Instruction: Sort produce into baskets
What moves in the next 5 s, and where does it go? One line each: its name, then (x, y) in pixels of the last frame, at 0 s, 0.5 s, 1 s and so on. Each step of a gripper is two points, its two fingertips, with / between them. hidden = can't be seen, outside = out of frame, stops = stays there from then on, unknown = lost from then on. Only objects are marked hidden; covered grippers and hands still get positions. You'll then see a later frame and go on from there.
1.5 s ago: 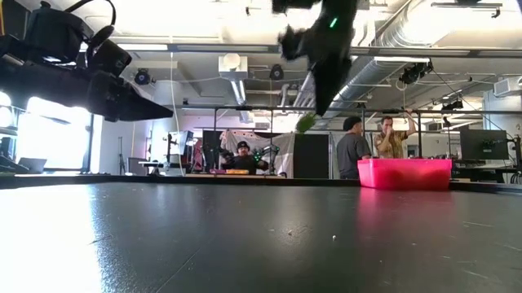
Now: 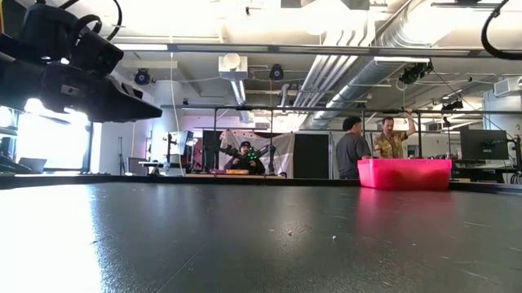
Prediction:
left gripper: (162, 111)/(161, 116) (159, 108)/(158, 112) (154, 93)/(153, 98) (152, 78)/(151, 85) (152, 75)/(151, 82) (151, 79)/(151, 84) (150, 76)/(150, 83) (147, 82)/(147, 88) (145, 88)/(144, 92) (144, 86)/(143, 90) (142, 84)/(142, 88)
right gripper: outside outside (502, 109)/(506, 112) (381, 94)/(383, 98) (332, 89)/(333, 93) (331, 90)/(333, 94) (344, 84)/(346, 88) (370, 89)/(371, 93) (385, 93)/(386, 97) (390, 90)/(391, 94) (395, 86)/(396, 90)

